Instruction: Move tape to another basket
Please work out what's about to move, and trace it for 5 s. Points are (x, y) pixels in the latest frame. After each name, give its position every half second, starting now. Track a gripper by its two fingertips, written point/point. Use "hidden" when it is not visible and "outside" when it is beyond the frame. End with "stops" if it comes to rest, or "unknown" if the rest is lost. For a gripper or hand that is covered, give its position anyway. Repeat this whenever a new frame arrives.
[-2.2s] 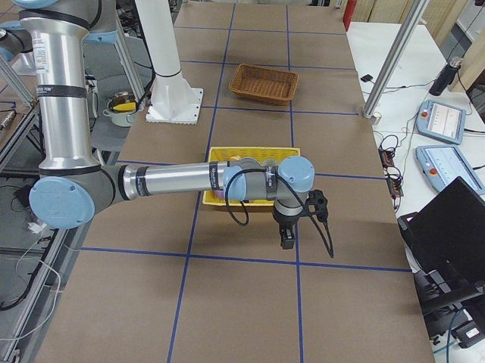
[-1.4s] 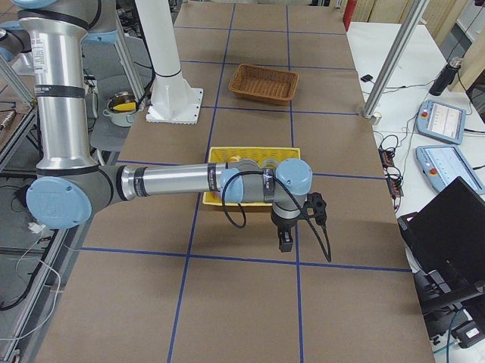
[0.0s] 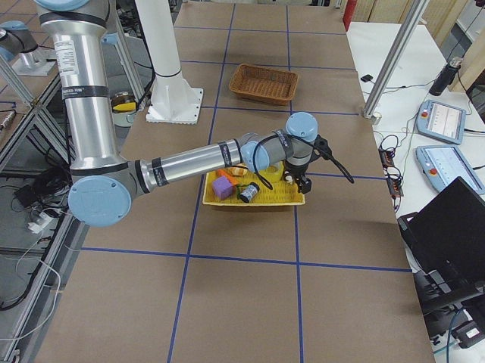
yellow tape roll: (271, 166) hidden hidden hidden hidden hidden (279, 147) (284, 121) (280, 94) (273, 66) (264, 44)
robot's left gripper: outside/(273, 1) outside/(274, 3) outside/(276, 3) outside/(277, 3) outside/(277, 3) outside/(276, 3) outside/(279, 2) outside outside (288, 9)/outside (280, 16)/(290, 3)
robot's right gripper: (286, 170)/(299, 190) (274, 159)/(286, 176) (269, 162)/(280, 178) (266, 165)/(277, 182) (267, 170)/(275, 182) (274, 169)/(276, 173) (280, 154)/(283, 158) (284, 123)/(285, 128) (283, 103)/(283, 109) (273, 75)/(272, 81) (259, 51)/(258, 56)

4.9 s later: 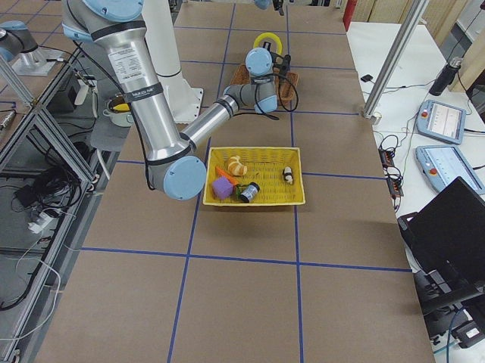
yellow tape roll: (268, 47) (254, 35) (248, 32) stops
robot's left gripper: (282, 14)/(291, 2) (276, 19)/(288, 3) (272, 23)/(284, 5) (260, 27)/(272, 10) (253, 27)/(265, 11) (252, 25)/(263, 9) (250, 26)/(261, 10) (249, 27)/(259, 13) (249, 27)/(257, 15) (251, 24)/(254, 19) (251, 23)/(254, 19)
robot's right gripper: (264, 57)/(263, 62) (251, 44)/(250, 48) (245, 39)/(244, 44) (245, 40)/(243, 45) (244, 40)/(243, 44) (244, 40)/(242, 45) (243, 40)/(242, 45) (243, 40)/(242, 45) (243, 40)/(242, 44) (244, 37)/(242, 46) (246, 32)/(240, 52)

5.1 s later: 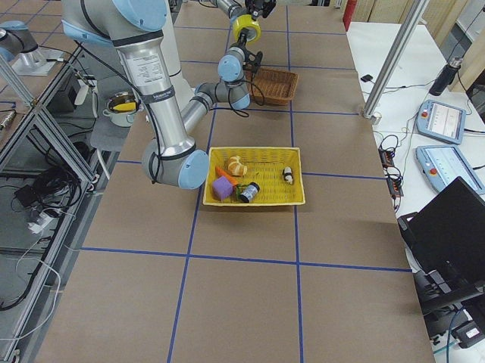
yellow tape roll: (246, 29) (252, 36) (258, 43) (262, 52) (264, 64) (265, 76) (266, 82) stops
robot's left gripper: (251, 23)/(254, 19) (252, 24)/(254, 20) (260, 35)/(262, 32) (267, 48)/(270, 46) (264, 64)/(266, 64) (267, 78)/(269, 79) (268, 83)/(270, 85) (267, 78)/(270, 83) (269, 41)/(269, 50) (274, 2)/(273, 13) outside
robot's right gripper: (246, 33)/(240, 53) (251, 45)/(248, 66) (278, 63)/(276, 85) (306, 84)/(304, 107) (319, 110)/(322, 131) (316, 129)/(323, 148) (310, 136)/(318, 154) (310, 137)/(317, 156) (306, 145)/(316, 164) (297, 164)/(309, 184) (288, 183)/(297, 206)

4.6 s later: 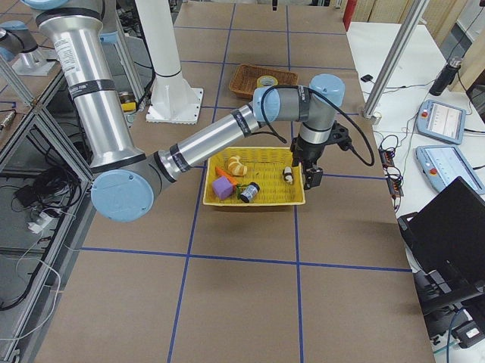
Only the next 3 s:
robot's left gripper: outside/(274, 9) outside outside outside stops
robot's right gripper: (295, 167)/(306, 188) (287, 188)/(295, 210) (280, 223)/(287, 248) (277, 228)/(283, 254) stops

